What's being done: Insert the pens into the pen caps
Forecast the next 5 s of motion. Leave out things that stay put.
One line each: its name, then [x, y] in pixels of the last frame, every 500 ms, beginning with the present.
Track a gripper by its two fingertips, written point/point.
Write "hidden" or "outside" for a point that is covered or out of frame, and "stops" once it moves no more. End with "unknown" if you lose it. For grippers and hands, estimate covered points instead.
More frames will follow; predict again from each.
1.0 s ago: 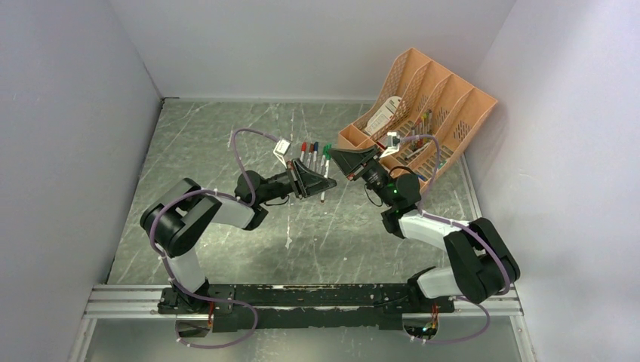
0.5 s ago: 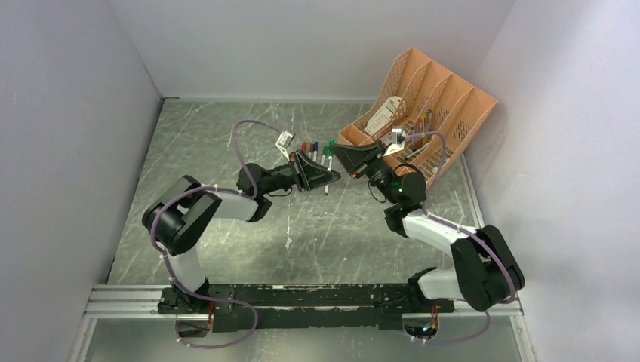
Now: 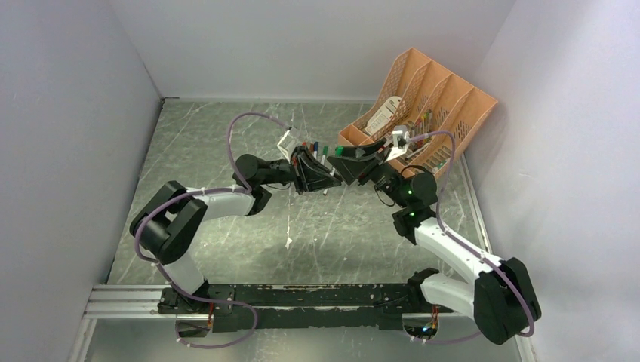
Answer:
white pen with green cap: [335, 168] [337, 173] [338, 178] [337, 177] [337, 174] [336, 170] [336, 168] [338, 165] [335, 161] [316, 158] [296, 143]
robot's left gripper: [341, 181]/[341, 181] [342, 186]/[342, 186] [343, 192]/[343, 193] [341, 190]/[341, 190] [340, 183]/[340, 184] [338, 183]/[338, 184] [337, 183]/[337, 183] [341, 176]/[341, 176] [346, 169]/[346, 170] [314, 158]/[315, 159] [292, 145]/[293, 145]
robot's right gripper: [329, 155]/[337, 147] [330, 164]/[340, 151] [328, 166]/[340, 152] [325, 165]/[335, 148] [324, 166]/[330, 153] [325, 160]/[330, 151] [328, 155]/[329, 153] [330, 149]/[331, 147] [336, 144]/[338, 141] [351, 149]/[360, 146] [351, 160]/[361, 161]

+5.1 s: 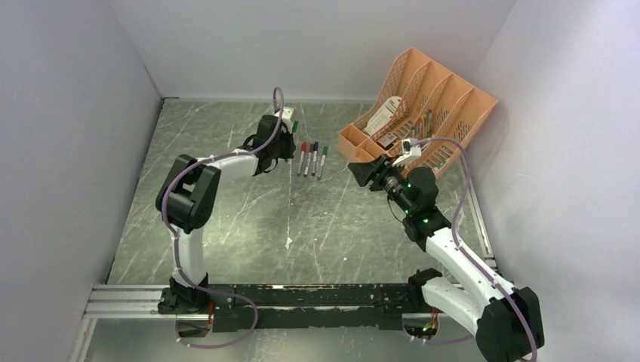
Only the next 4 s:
white pen with green cap: [291, 139] [292, 153] [295, 158] stops
white pen with green cap: [322, 163] [322, 163] [322, 163] [321, 163] [317, 162] [308, 159] stops
robot's left gripper: [292, 147]/[293, 147] [291, 159]/[299, 161] [291, 160]/[300, 161] [285, 152]/[292, 153] [283, 165]/[288, 165] [289, 167]/[294, 168] [287, 169]/[292, 170] [261, 146]/[276, 147] [258, 138]/[272, 138]
robot's right gripper: [350, 163]/[361, 163] [346, 168]/[358, 169] [338, 165]/[339, 165] [327, 167]/[328, 167] [318, 157]/[319, 157] [309, 155]/[310, 155] [316, 159]/[316, 159] [316, 154]/[341, 151] [331, 159]/[359, 157]

